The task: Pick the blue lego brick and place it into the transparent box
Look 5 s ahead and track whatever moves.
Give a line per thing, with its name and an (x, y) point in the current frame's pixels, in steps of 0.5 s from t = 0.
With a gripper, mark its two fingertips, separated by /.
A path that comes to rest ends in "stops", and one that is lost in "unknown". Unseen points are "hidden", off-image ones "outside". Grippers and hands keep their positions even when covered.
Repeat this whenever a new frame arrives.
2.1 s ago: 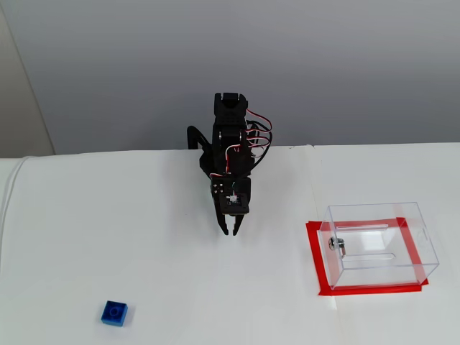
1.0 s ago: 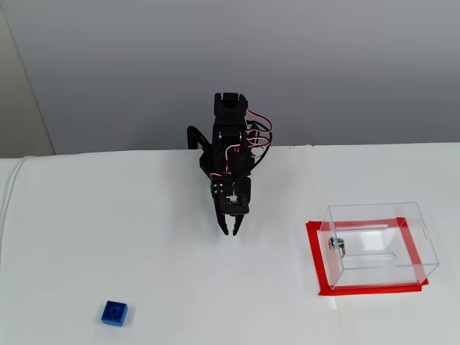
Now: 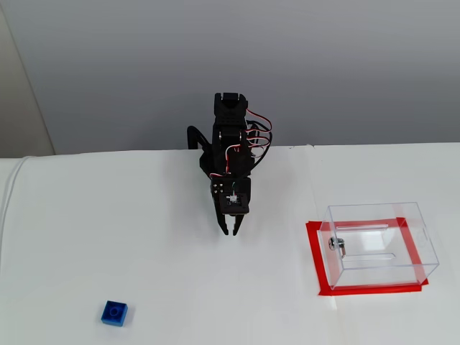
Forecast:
black robot gripper: (226, 234)/(234, 235) (226, 234)/(234, 235) (226, 234)/(234, 235) (226, 234)/(234, 235) (226, 234)/(234, 235) (234, 234)/(242, 234) (244, 233)/(252, 232) (244, 232)/(252, 231) (209, 235)/(216, 236) (173, 239)/(181, 241) (142, 241)/(149, 245)

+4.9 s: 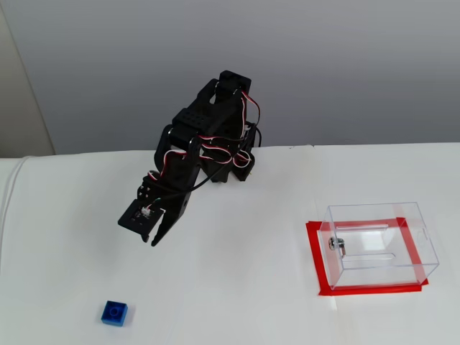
black robot gripper: (145, 241)/(152, 245) (128, 244)/(134, 248) (109, 265)/(121, 271) (82, 270)/(115, 286) (80, 285)/(113, 300) (86, 298)/(119, 313) (89, 303)/(126, 317) (91, 304)/(130, 319) (91, 305)/(129, 321) (87, 304)/(125, 321) (88, 307)/(123, 322)

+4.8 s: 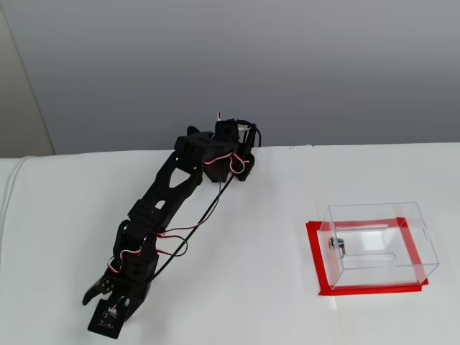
blue lego brick: hidden hidden hidden hidden hidden hidden (211, 228) (320, 208) (364, 207) (374, 221) (383, 225)
black robot gripper: (84, 304)/(122, 321) (94, 310)/(125, 323) (101, 315)/(126, 324) (106, 317)/(126, 324) (105, 308)/(127, 316) (134, 273)/(161, 280) (193, 237)/(223, 239) (309, 223)/(327, 212) (358, 222)/(369, 208) (367, 236)/(378, 221) (377, 239)/(387, 224)

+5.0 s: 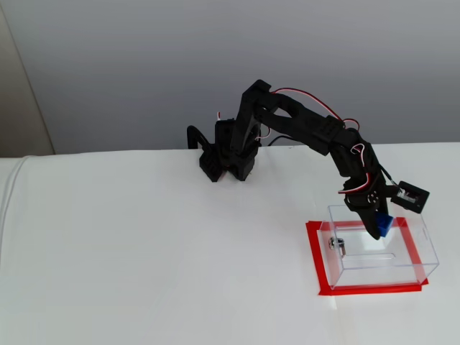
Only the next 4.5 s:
blue lego brick: (383, 225) (372, 244) (374, 242) stops
black robot gripper: (377, 239)/(387, 224) (372, 245)/(386, 222) (362, 232)/(372, 218) (352, 219)/(357, 214) (304, 216)/(309, 215) (261, 224)/(267, 224) (236, 231)/(242, 232) (232, 234)/(237, 235) stops

